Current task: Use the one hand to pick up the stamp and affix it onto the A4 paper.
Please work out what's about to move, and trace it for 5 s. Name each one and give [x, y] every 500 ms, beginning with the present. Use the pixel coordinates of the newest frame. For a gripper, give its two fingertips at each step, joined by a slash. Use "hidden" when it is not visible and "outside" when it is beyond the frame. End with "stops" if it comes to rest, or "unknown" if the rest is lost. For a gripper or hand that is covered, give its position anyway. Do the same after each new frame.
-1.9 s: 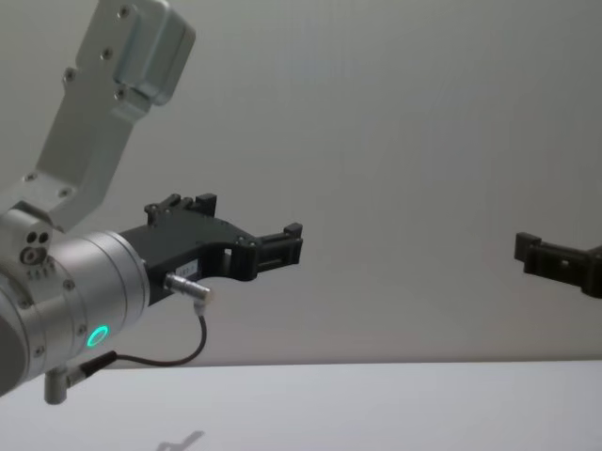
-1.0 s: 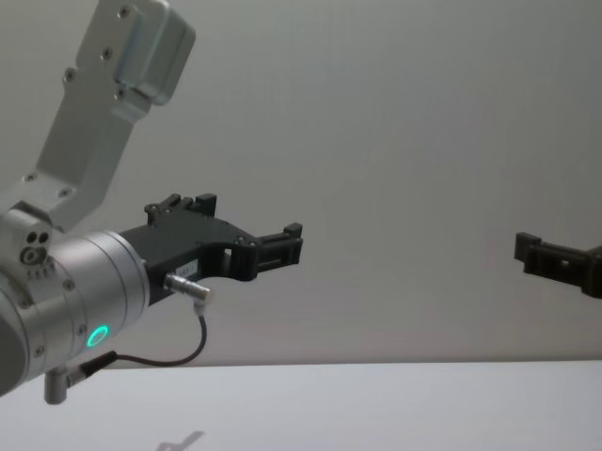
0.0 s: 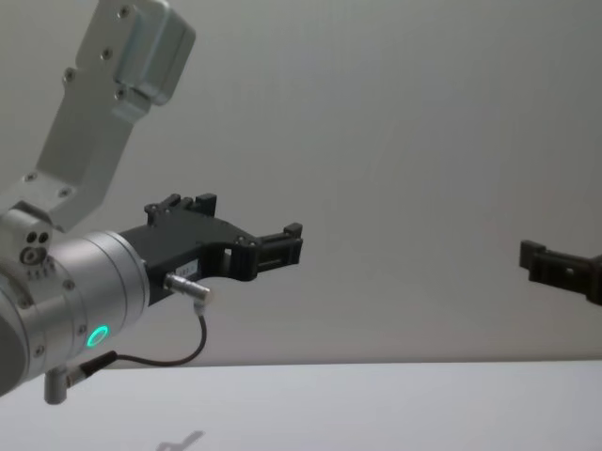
right gripper: [527, 254]/[600, 233] [552, 306]/[600, 284] [576, 358]/[600, 335] [600, 410]/[600, 385] outside outside outside outside outside outside outside

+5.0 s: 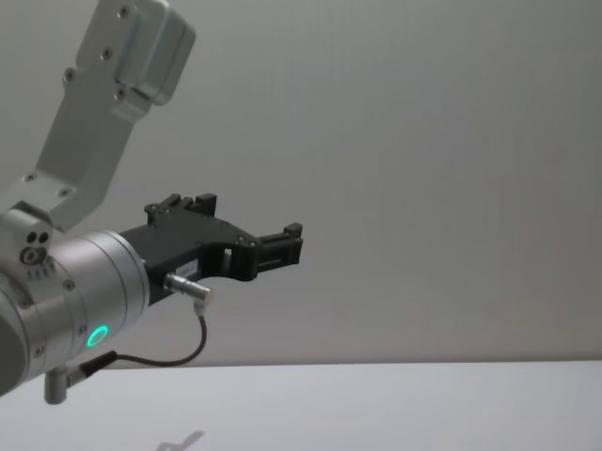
wooden stamp: hidden hidden [505, 440] [484, 444] [459, 449] [451, 449] hidden [451, 449] [460, 418] [509, 401] hidden
right gripper: outside outside [485, 436]/[513, 427] [467, 442]/[495, 436] [445, 449]/[472, 449] [437, 449]/[462, 449] outside [437, 449]/[464, 449] [443, 414]/[471, 407] [490, 396]/[519, 387] outside

